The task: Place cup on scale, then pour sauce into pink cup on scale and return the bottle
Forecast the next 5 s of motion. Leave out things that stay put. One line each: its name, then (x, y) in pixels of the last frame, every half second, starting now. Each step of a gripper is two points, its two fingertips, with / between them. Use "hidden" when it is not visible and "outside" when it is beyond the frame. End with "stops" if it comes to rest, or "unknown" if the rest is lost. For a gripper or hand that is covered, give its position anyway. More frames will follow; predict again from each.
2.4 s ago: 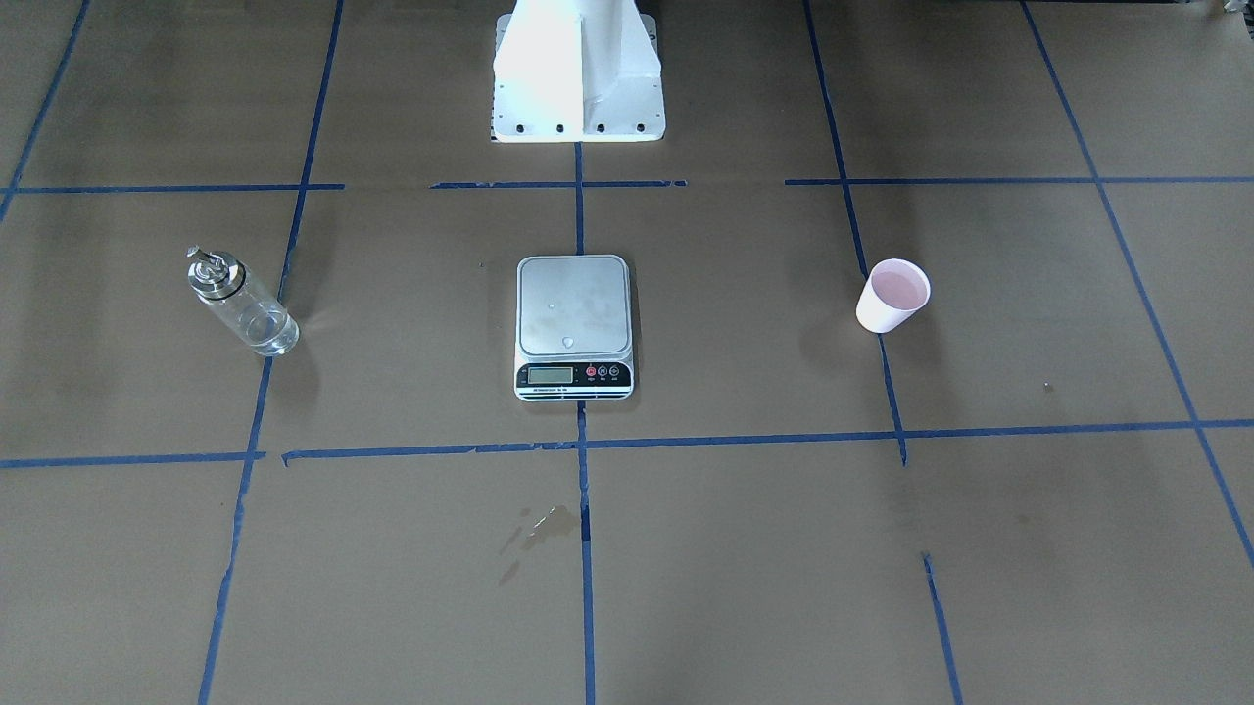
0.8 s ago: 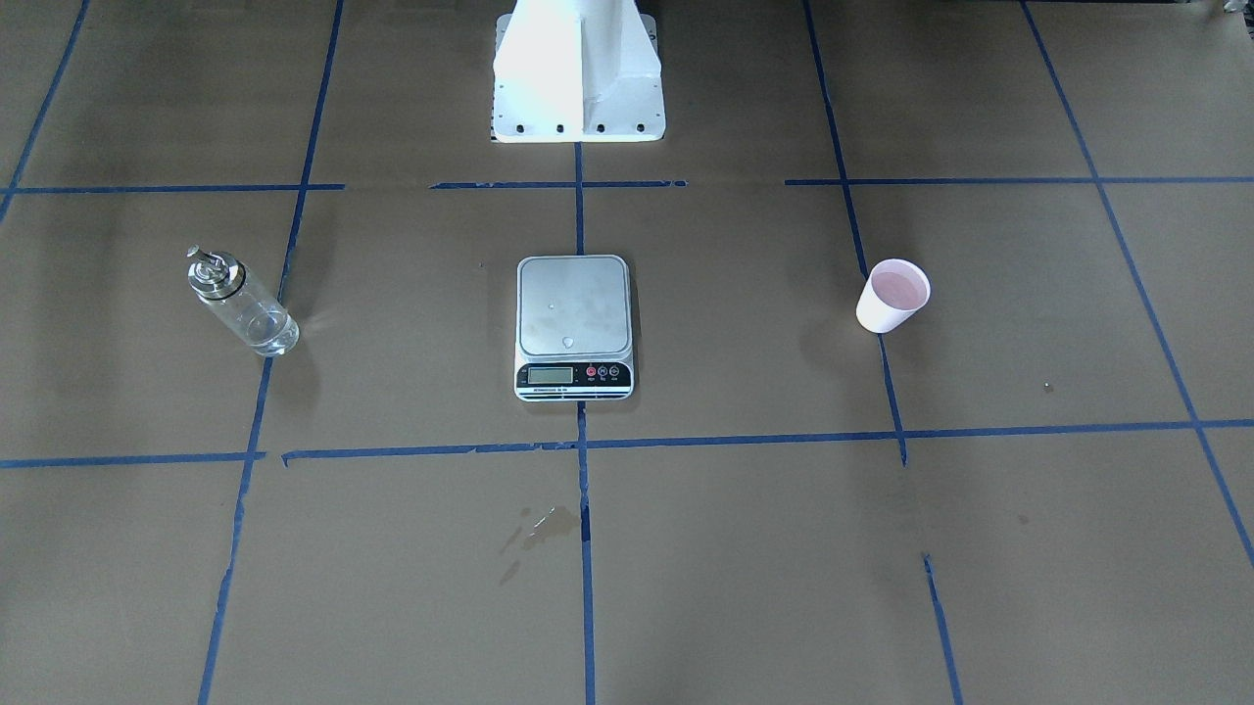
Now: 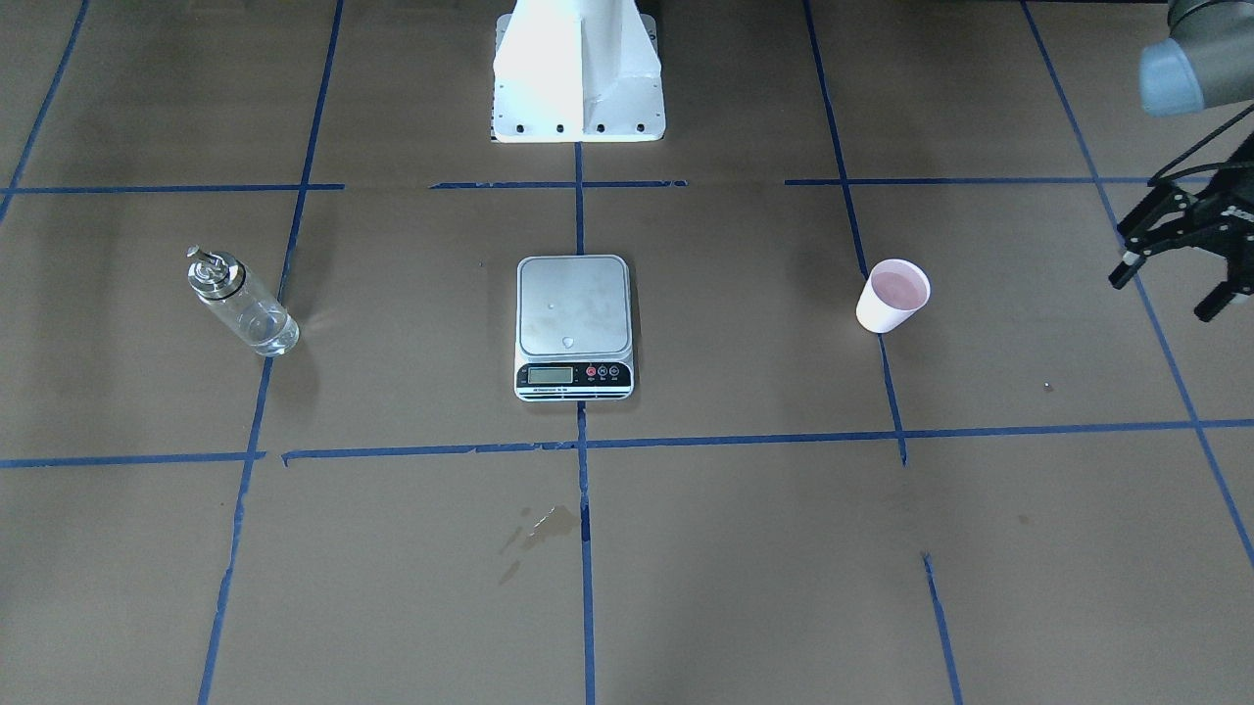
pink cup: (891, 296) (891, 296) (891, 296) (891, 296) (888, 291) (874, 288) (742, 273) (636, 265) (586, 272) (569, 275) (570, 276)
robot's left gripper: (1143, 315)/(1066, 289) (1016, 302)/(950, 294) (973, 295)/(920, 290) (941, 293)/(907, 289) (920, 291)/(919, 291) (905, 288)/(903, 288) (767, 278)/(765, 278) (630, 259)/(628, 259) (602, 266)/(600, 266) (595, 274)/(593, 274) (598, 276)/(595, 276)

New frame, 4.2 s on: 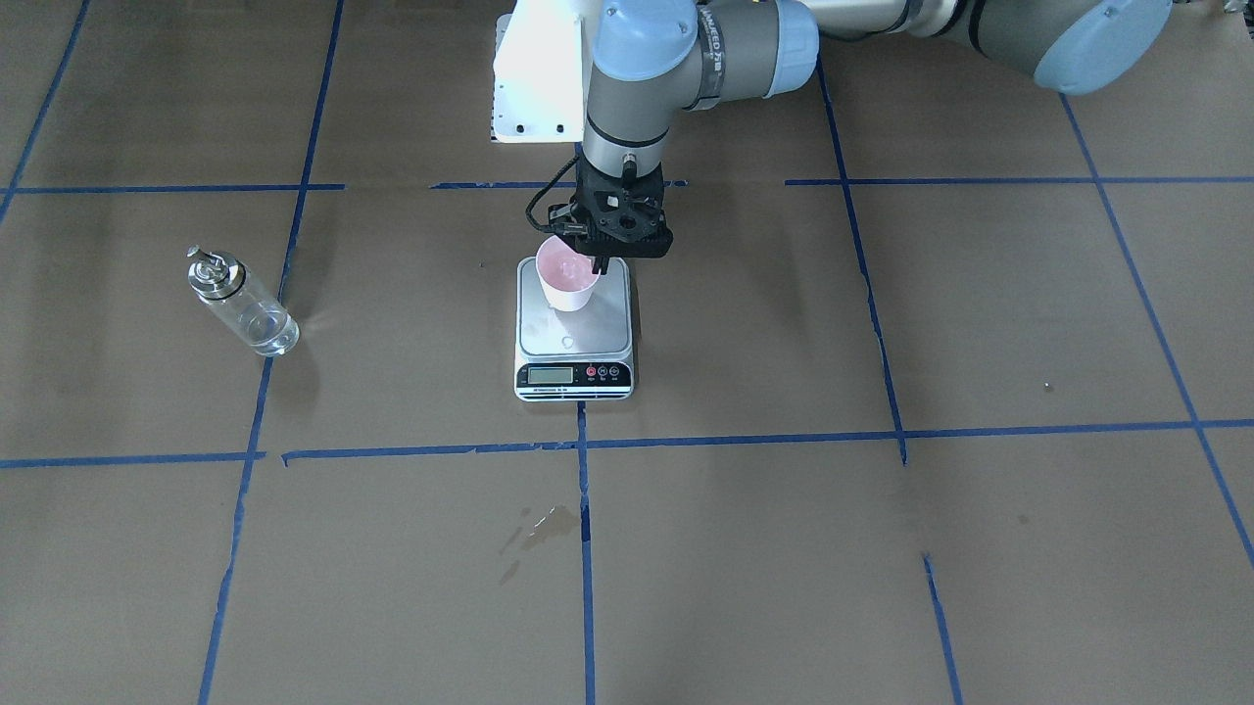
robot's left gripper: (598, 271)/(596, 271) (596, 275)/(594, 275) (600, 276)/(596, 276) (610, 276)/(593, 276) (706, 275)/(644, 270) (943, 305)/(853, 303) (1192, 331)/(1097, 332) outside outside stops
robot's right gripper: outside outside outside outside outside outside outside outside (140, 208)/(52, 221) (226, 189)/(148, 198) (290, 238)/(218, 241)

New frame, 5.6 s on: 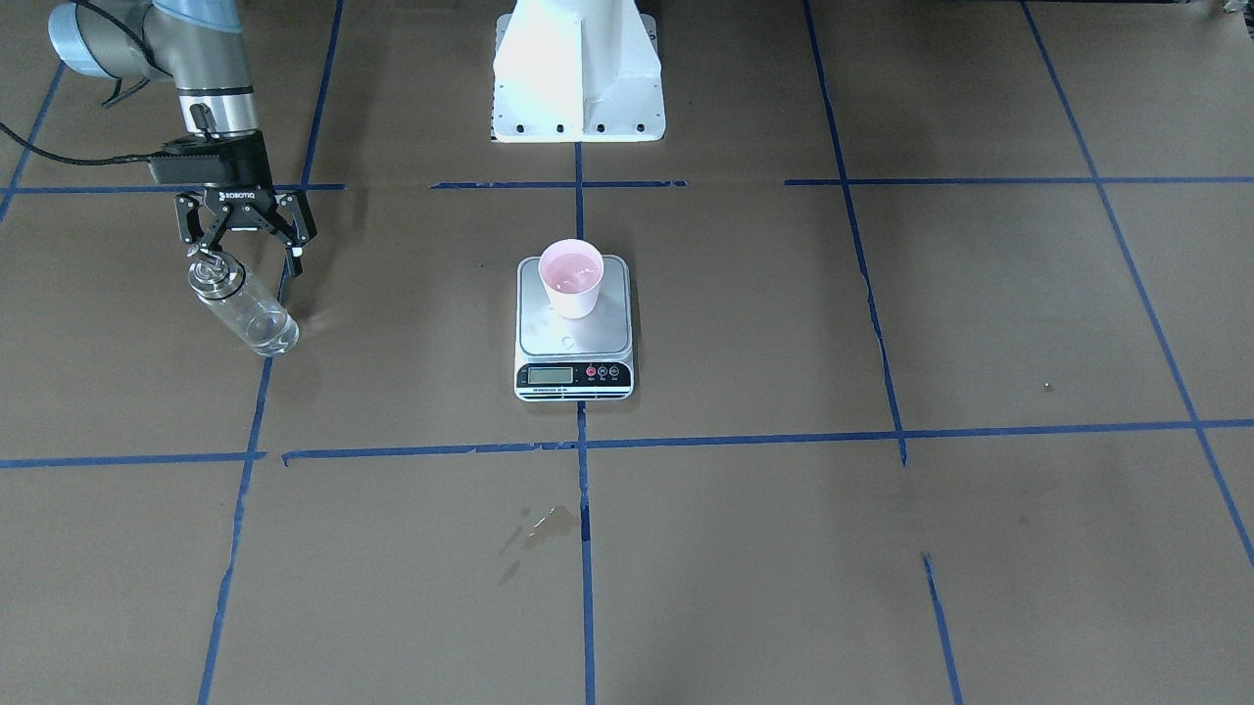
clear glass bottle with metal spout: (243, 304) (243, 304) (243, 304) (243, 304) (243, 305) (243, 305) (245, 291) (246, 276) (246, 273) (245, 282) (289, 296)
robot's right gripper: (297, 285)/(228, 287) (298, 289)/(228, 293) (295, 295)/(222, 300) (289, 304)/(214, 308) (284, 309)/(208, 314) (273, 318)/(219, 321) (283, 306)/(227, 311) (290, 278)/(229, 288) (283, 282)/(219, 291) (284, 296)/(221, 304) (327, 314)/(264, 318)

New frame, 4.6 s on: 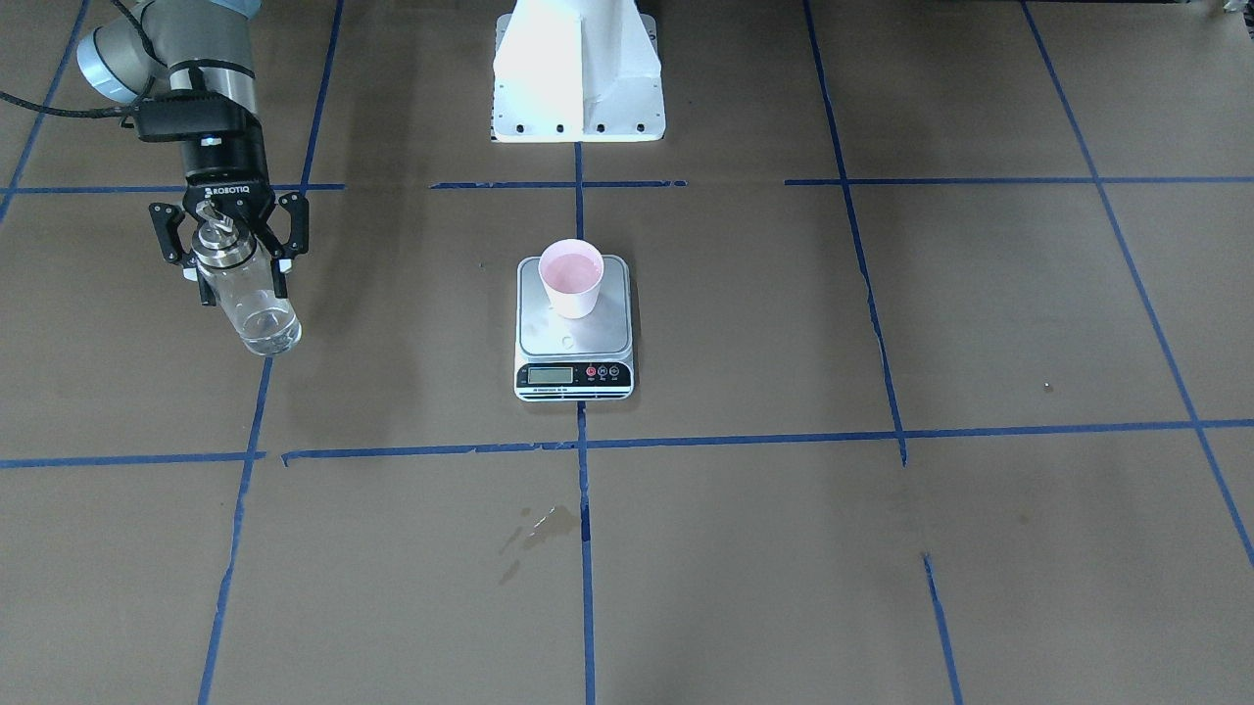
clear glass bottle with metal spout: (245, 284) (299, 298) (350, 301) (376, 289) (389, 289) (411, 296) (422, 290) (429, 279) stops
robot's right gripper: (286, 300)/(223, 307) (337, 316)/(274, 319) (386, 321)/(329, 318) (408, 304)/(366, 293) (417, 308)/(389, 291) (439, 315)/(422, 297) (449, 309)/(443, 289) (452, 300)/(458, 276) stops

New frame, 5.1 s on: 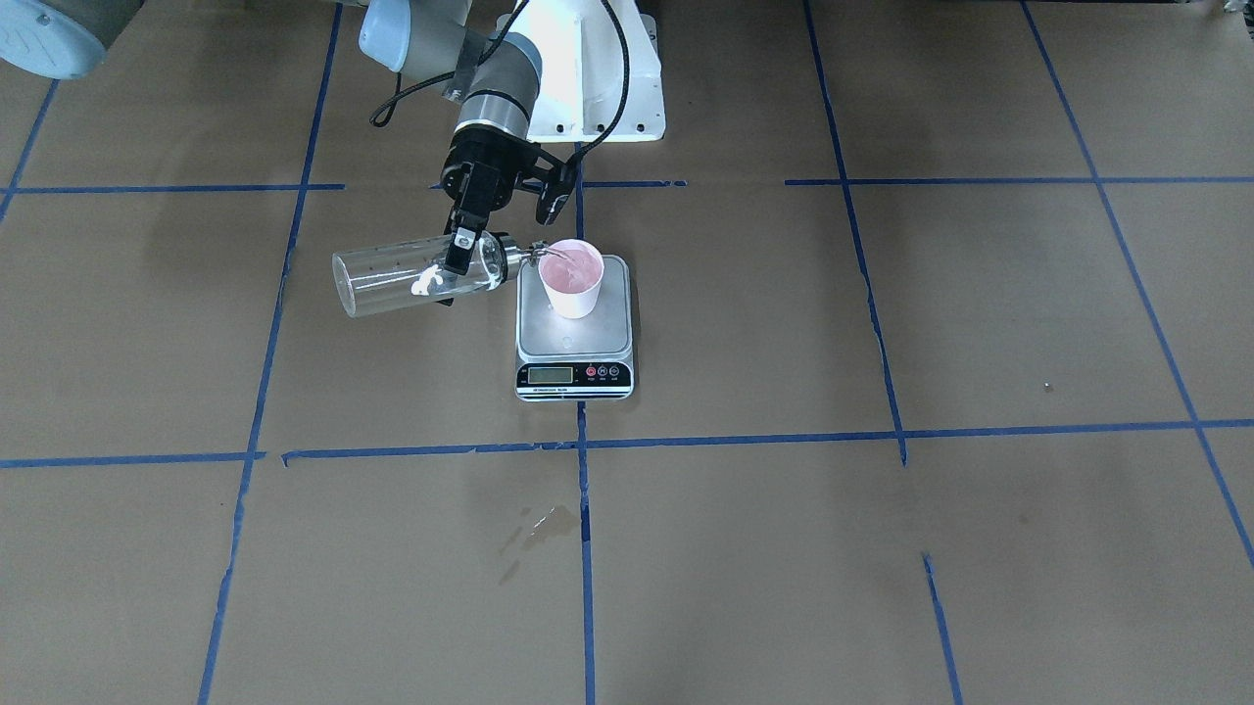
clear glass bottle with metal spout: (425, 272) (425, 272) (425, 272) (424, 272) (422, 271) (422, 266) (423, 249) (384, 249) (318, 261) (291, 272) (283, 284)
robot's right gripper: (446, 297)/(460, 270) (445, 297)/(459, 269) (446, 296)/(459, 269) (446, 295)/(458, 267) (445, 291)/(441, 266) (457, 286)/(431, 268) (462, 263)/(411, 261) (438, 259)/(379, 265) (346, 270)/(288, 278) (323, 288)/(270, 293) (311, 303)/(258, 306)

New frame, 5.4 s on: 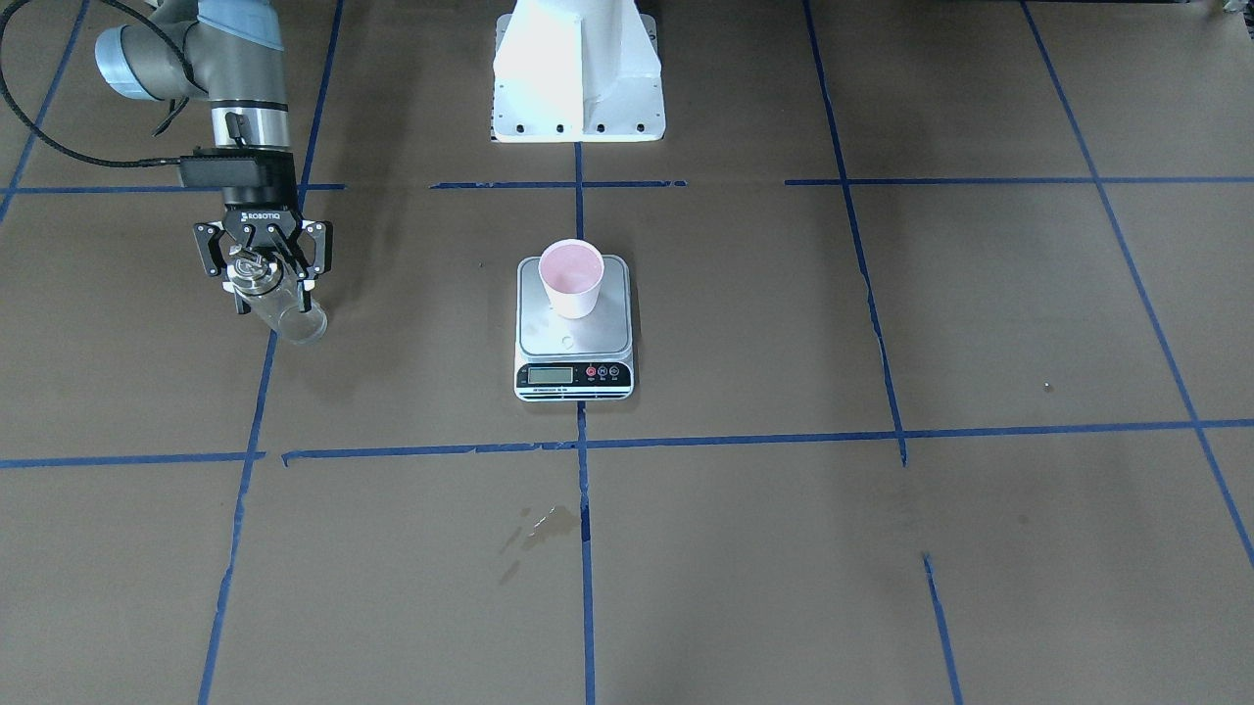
robot's right gripper: (306, 309)/(253, 311) (306, 310)/(252, 312) (314, 303)/(237, 306) (312, 303)/(235, 306) (296, 297)/(219, 300) (304, 286)/(227, 290) (316, 269)/(242, 275) (284, 238)/(210, 246) (223, 242)/(145, 252) (99, 273)/(12, 291) outside

